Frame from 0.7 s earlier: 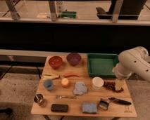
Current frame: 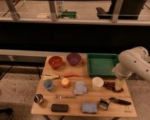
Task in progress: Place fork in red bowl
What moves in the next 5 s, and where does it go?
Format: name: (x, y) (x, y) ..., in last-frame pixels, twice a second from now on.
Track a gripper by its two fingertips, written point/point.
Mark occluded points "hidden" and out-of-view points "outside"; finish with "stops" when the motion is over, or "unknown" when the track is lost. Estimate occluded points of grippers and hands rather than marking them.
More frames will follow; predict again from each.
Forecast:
robot's right gripper: (117, 88)/(113, 71) (117, 88)/(113, 71) (117, 88)/(113, 71) (117, 88)/(113, 71) (117, 88)/(112, 71) (111, 91)/(106, 74) (103, 94)/(97, 77) (97, 96)/(90, 78) (88, 98)/(80, 81) (80, 99)/(73, 82) (77, 100)/(71, 84)

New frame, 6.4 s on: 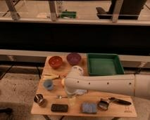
robot's right gripper: (71, 104)/(65, 88) (68, 101)/(64, 90) (66, 104)/(60, 88) (62, 104)/(56, 89) (63, 99)/(60, 88) (63, 93)/(62, 92) (63, 97)/(61, 90) (64, 101)/(59, 87) (63, 102)/(59, 87) (63, 101)/(59, 88) (64, 101)/(60, 87)

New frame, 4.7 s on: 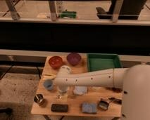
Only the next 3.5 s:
robot's right gripper: (63, 101)/(59, 88) (64, 101)/(61, 88) (65, 100)/(63, 89) (65, 101)/(63, 90) (65, 101)/(63, 91) (65, 100)/(63, 93) (64, 99)/(63, 94) (64, 96)/(64, 95)

